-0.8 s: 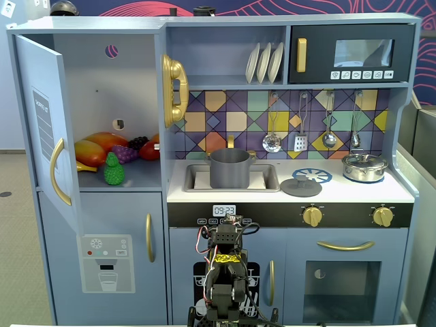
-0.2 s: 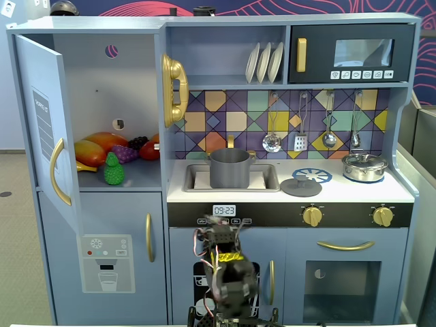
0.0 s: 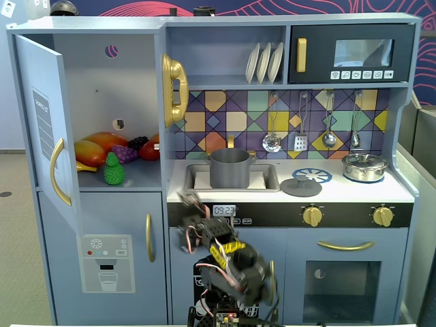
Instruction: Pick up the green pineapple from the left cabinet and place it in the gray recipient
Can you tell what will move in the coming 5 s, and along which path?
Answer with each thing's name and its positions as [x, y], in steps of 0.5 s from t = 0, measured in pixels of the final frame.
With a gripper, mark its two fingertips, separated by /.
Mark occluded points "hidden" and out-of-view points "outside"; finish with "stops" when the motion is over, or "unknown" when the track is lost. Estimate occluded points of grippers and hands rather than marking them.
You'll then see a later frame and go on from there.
green toy pineapple: [114, 170] [114, 170] [114, 170] [114, 170] [114, 169] [130, 164] [172, 153] [213, 142] hidden hidden [227, 168]
black robot gripper: [181, 214]/[187, 213] [151, 202]/[165, 197] [120, 190]/[143, 182] [99, 181]/[126, 170] [98, 176]/[121, 168] [118, 169]/[136, 165] [163, 158]/[180, 155] [209, 147]/[224, 146] [217, 146]/[235, 145] [211, 152]/[234, 149] [216, 190]/[232, 189]

